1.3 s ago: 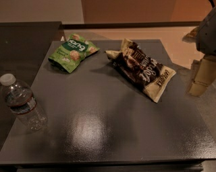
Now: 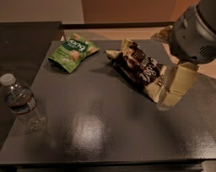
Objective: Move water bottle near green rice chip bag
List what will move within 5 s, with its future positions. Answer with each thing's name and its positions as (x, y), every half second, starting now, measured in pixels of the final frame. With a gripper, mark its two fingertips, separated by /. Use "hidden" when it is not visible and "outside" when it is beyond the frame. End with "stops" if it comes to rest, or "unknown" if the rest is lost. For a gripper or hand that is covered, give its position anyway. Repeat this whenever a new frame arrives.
clear plastic water bottle: (24, 104) (24, 104) (24, 104) (24, 104) (24, 104) (24, 104) (24, 104) (24, 104) (24, 104) (28, 95) (40, 78)
robot gripper with tan fingers: (163, 108)/(152, 39) (128, 115)/(122, 40) (94, 119)/(93, 42) (75, 125)/(79, 50) (55, 131)/(64, 58) (36, 135)/(50, 66) (22, 133)/(36, 71) (12, 129)/(29, 74) (9, 114)/(18, 84) (13, 100)/(22, 77) (26, 80)/(35, 60)

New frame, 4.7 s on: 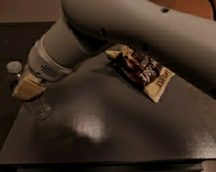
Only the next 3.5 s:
clear plastic water bottle: (29, 92) (47, 72) (64, 58) (74, 51) (77, 49) (77, 50) (77, 52) (77, 53)
robot gripper with tan fingers: (15, 96)/(24, 75) (34, 72)/(43, 53) (54, 57)/(61, 41) (66, 49)/(73, 35) (69, 46)/(77, 33) (69, 48)/(76, 35) (69, 50)/(76, 36) (69, 52)/(76, 38)

